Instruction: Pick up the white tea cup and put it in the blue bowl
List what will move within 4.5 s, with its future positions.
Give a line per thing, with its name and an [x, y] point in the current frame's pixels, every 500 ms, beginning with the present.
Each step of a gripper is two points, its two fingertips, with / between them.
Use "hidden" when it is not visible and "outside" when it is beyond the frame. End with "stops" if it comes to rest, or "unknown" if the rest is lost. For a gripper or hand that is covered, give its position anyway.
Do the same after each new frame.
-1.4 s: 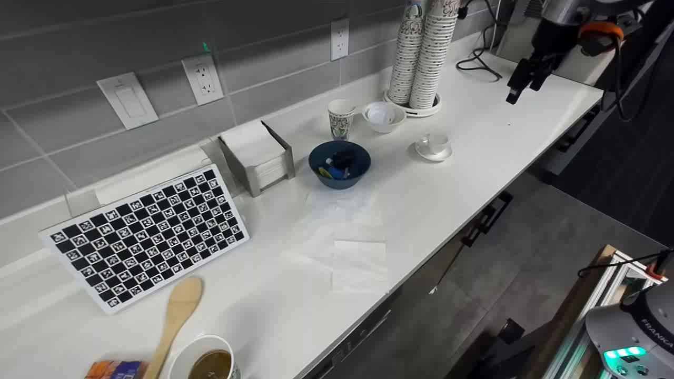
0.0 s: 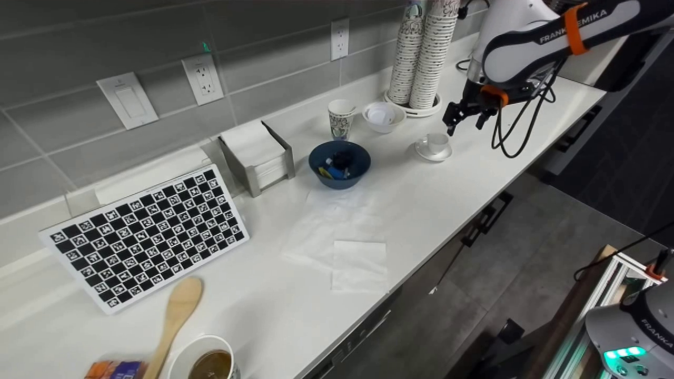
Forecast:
white tea cup: [435, 143] [435, 143] [431, 133] [427, 122] [414, 120] [381, 142] [350, 162] [338, 165] [332, 167] [330, 168]
gripper: [478, 127]/[451, 133] [466, 133]/[444, 138] [454, 143]/[446, 145] [445, 134]/[442, 134] [421, 113]/[419, 114] [374, 151]/[373, 153] [357, 157]/[356, 158] [345, 160]/[343, 162] [341, 160]/[335, 166] [361, 134]/[347, 147]

